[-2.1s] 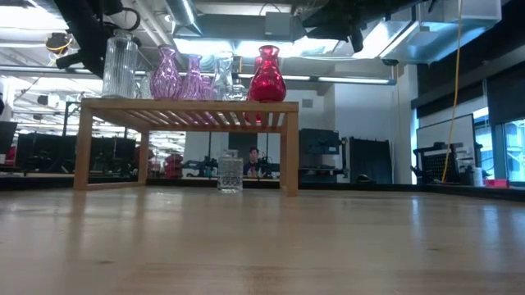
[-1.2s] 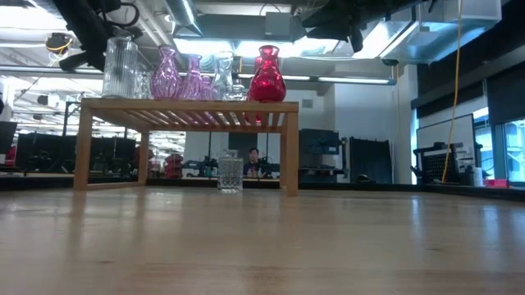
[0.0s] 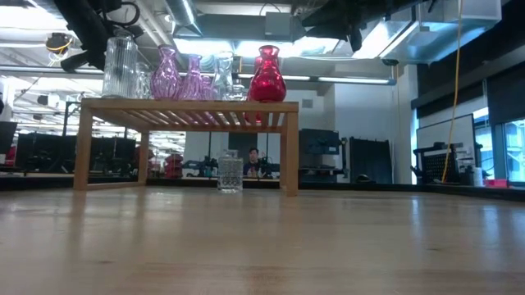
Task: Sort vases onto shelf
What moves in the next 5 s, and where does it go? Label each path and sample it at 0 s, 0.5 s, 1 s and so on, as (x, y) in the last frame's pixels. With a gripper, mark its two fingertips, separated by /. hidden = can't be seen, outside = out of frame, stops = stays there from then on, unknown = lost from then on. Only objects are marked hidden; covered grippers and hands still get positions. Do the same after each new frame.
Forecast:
robot's left gripper: (128, 84)/(128, 84) (128, 84)/(128, 84) (119, 71)/(119, 71) (123, 84)/(123, 84) (111, 55)/(111, 55) (100, 97)/(100, 97) (115, 108)/(115, 108) (114, 111)/(114, 111) (114, 112)/(114, 112) (112, 115)/(112, 115) (111, 119)/(111, 119)
robot's right gripper: (303, 18)/(306, 25) (304, 20)/(307, 26) (309, 25)/(314, 31) (322, 49)/(327, 54) (319, 48)/(324, 53) (314, 56)/(319, 61) (313, 79)/(319, 83) (314, 100)/(320, 106) (293, 107)/(302, 123) (288, 109)/(294, 122) (287, 108)/(290, 116)

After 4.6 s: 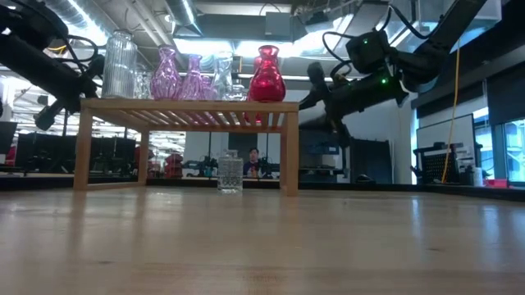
slatted wooden shelf: (186, 141) (183, 140) (180, 140) (176, 138) (179, 138) (181, 136) (178, 133) (179, 129) (191, 126) (192, 122) (193, 118)
red glass vase: (267, 76) (266, 74) (264, 72) (262, 71) (267, 62) (272, 52) (276, 44) (280, 33) (304, 27) (312, 16) (321, 7)
tall ribbed clear vase: (120, 66) (116, 64) (112, 63) (106, 60) (104, 55) (101, 49) (91, 39) (87, 32) (93, 21) (83, 13) (71, 6)
round purple swirl vase: (166, 75) (162, 74) (159, 72) (155, 70) (155, 64) (154, 58) (150, 49) (147, 42) (158, 33) (153, 24) (149, 14)
narrow-necked purple vase: (193, 82) (191, 81) (189, 79) (185, 78) (189, 74) (191, 70) (189, 62) (192, 57) (200, 50) (200, 44) (199, 37)
flared clear glass vase: (222, 79) (220, 78) (219, 76) (217, 74) (221, 69) (224, 64) (224, 58) (227, 51) (238, 45) (240, 37) (242, 30)
robot's left gripper: (112, 115)/(112, 115) (111, 119)/(111, 119) (110, 119)/(110, 119) (102, 117)/(102, 117) (103, 116)/(103, 116) (105, 114)/(105, 114) (97, 105)/(97, 105) (96, 103)/(96, 103) (92, 94)/(92, 94) (82, 89)/(82, 89) (73, 85)/(73, 85)
robot's right gripper: (288, 109)/(293, 120) (287, 108)/(290, 115) (281, 104)/(284, 112) (279, 102)/(282, 110) (283, 95)/(287, 104) (295, 91)/(300, 99) (298, 86)/(303, 95) (304, 81)/(310, 91) (323, 80)/(329, 90) (332, 78)/(338, 89) (343, 67)/(349, 79)

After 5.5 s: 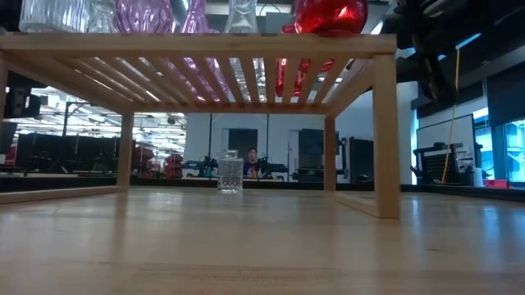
slatted wooden shelf: (195, 116) (199, 112) (205, 113) (210, 113) stops
red glass vase: (331, 4) (336, 2) (346, 3) (354, 5) stops
tall ribbed clear vase: (55, 2) (49, 2) (59, 2) (68, 2) stops
round purple swirl vase: (144, 6) (140, 3) (151, 4) (162, 5) stops
narrow-necked purple vase: (195, 29) (194, 25) (201, 26) (207, 27) stops
flared clear glass vase: (241, 24) (243, 20) (249, 21) (254, 23) stops
robot's left gripper: (54, 77)/(54, 77) (50, 74)/(50, 74) (50, 74)/(50, 73) (54, 76)/(54, 76) (83, 88)/(83, 88) (130, 54)/(130, 54) (164, 58)/(164, 58) (172, 78)/(172, 78) (177, 109)/(177, 109) (193, 129)/(193, 129) (206, 152)/(206, 152)
robot's right gripper: (346, 64)/(352, 77) (353, 57)/(359, 70) (356, 64)/(362, 77) (379, 65)/(385, 76) (385, 44)/(391, 56) (366, 4)/(369, 15) (332, 34)/(334, 40) (284, 80)/(284, 84) (258, 97)/(259, 103) (248, 111)/(249, 117) (246, 119)/(246, 125)

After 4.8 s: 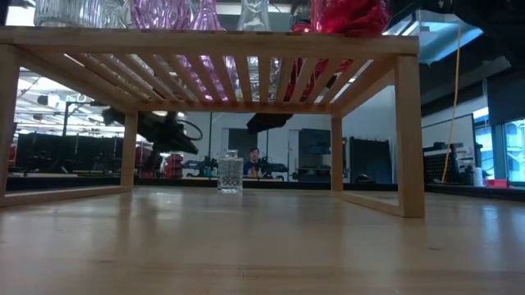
square clear glass vase: (231, 172) (233, 172) (236, 172) (249, 172) (254, 172) (252, 172) (252, 172) (256, 173) (255, 158) (254, 144) (253, 129)
robot's left gripper: (197, 150)/(197, 150) (222, 156)/(222, 156) (218, 166)/(218, 166) (239, 153)/(239, 153) (252, 151)/(252, 151) (243, 149)/(243, 149) (232, 165)/(232, 165) (243, 165)/(243, 165) (240, 166)/(240, 166) (228, 165)/(228, 165) (223, 134)/(223, 134)
robot's right gripper: (246, 117)/(247, 122) (247, 121)/(247, 125) (248, 123)/(247, 126) (253, 132)/(252, 134) (253, 143)/(253, 144) (255, 144)/(255, 145) (252, 143)/(253, 143) (247, 148)/(247, 148) (247, 151)/(248, 151) (254, 148)/(255, 149) (245, 106)/(245, 106)

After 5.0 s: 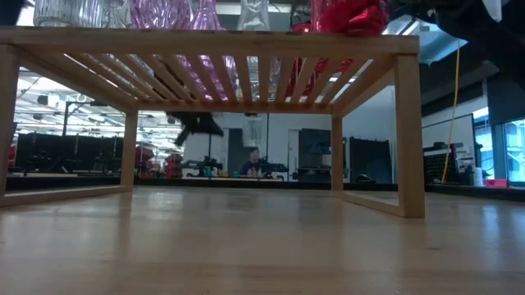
square clear glass vase: (253, 129) (257, 76) (263, 21) hidden hidden hidden hidden hidden (259, 1) (253, 5) (244, 8)
robot's left gripper: (223, 134)/(223, 134) (210, 36)/(210, 36) outside outside outside outside outside outside outside stops
robot's right gripper: (245, 106)/(245, 106) (249, 49)/(250, 50) outside outside outside outside outside outside outside outside outside

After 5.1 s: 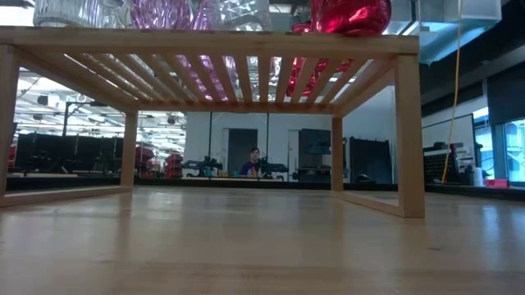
robot's left gripper: outside outside outside outside outside outside (76, 2)/(76, 2) outside outside outside outside

